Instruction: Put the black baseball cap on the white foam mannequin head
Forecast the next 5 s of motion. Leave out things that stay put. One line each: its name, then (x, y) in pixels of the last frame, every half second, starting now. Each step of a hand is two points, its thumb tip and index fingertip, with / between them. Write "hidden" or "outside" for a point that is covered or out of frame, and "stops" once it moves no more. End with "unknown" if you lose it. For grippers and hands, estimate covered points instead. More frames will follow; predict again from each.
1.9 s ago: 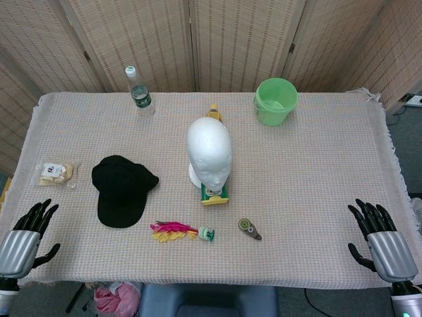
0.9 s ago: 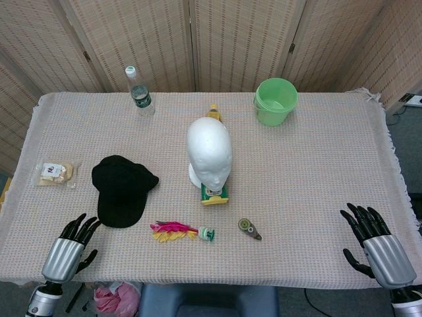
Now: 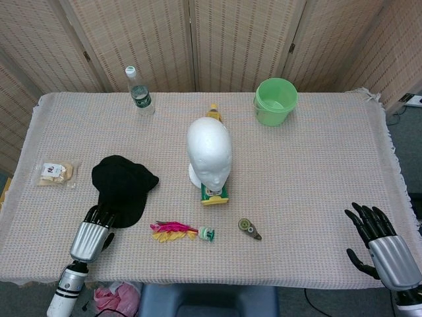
black baseball cap: (122, 189) (122, 189) (123, 188) (124, 187) (125, 186) (125, 184) (123, 178) (122, 176) (119, 176) (104, 172) (90, 168)
left robot hand: (113, 233)/(117, 213) (118, 230)/(123, 211) (120, 225)/(125, 209) (121, 221)/(126, 208) (121, 218)/(123, 208) (120, 214)/(122, 207) (115, 209)/(115, 203) (107, 205)/(108, 200) (95, 200)/(94, 196) (72, 195)/(70, 192) (51, 188)/(49, 184)
right robot hand: (348, 249)/(345, 210) (349, 250)/(347, 211) (352, 250)/(350, 211) (354, 249)/(352, 209) (354, 248)/(353, 208) (354, 248)/(353, 208) (353, 248)/(351, 208) (351, 249)/(350, 209) (351, 250)/(349, 211) stops

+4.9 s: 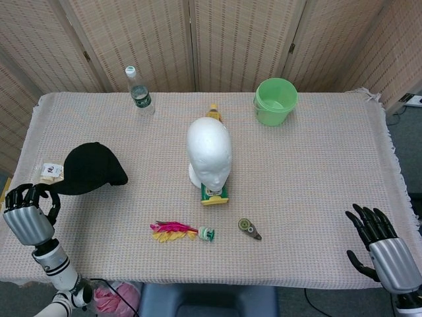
black baseball cap: (90, 170) (90, 159) (89, 144) (96, 122) (121, 106) (153, 97) (175, 94) (191, 91) (202, 91) (209, 94) (210, 101)
left robot hand: (51, 190)/(49, 186) (50, 180)/(49, 176) (49, 165)/(48, 160) (52, 140)/(52, 136) (77, 120)/(77, 116) (114, 105)/(115, 101) (141, 97)/(142, 91) (162, 89)/(163, 81) (176, 81)/(178, 73) (182, 85)/(185, 76) (183, 98)/(186, 88)
right robot hand: (348, 251)/(345, 211) (349, 249)/(347, 210) (351, 247)/(349, 207) (352, 243)/(351, 204) (355, 240)/(356, 200) (358, 238)/(360, 197) (357, 235)/(358, 195) (356, 232)/(357, 193) (358, 230)/(359, 191) (356, 232)/(356, 193) (353, 237)/(350, 197)

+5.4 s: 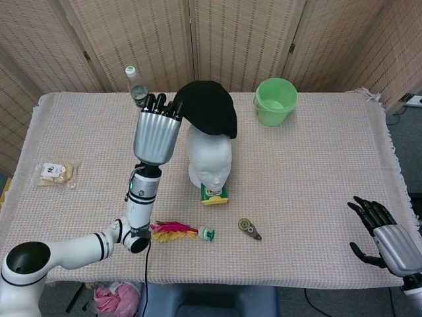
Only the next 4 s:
black baseball cap: (206, 109) (200, 123) (205, 140) (207, 152) (208, 156) stops
left robot hand: (179, 112)/(182, 102) (178, 143)/(181, 135) (190, 169)/(195, 163) (196, 184)/(202, 180) (191, 190)/(197, 178) (184, 193)/(190, 175) (169, 196)/(177, 174) (147, 195)/(152, 165) (99, 184)/(95, 151)

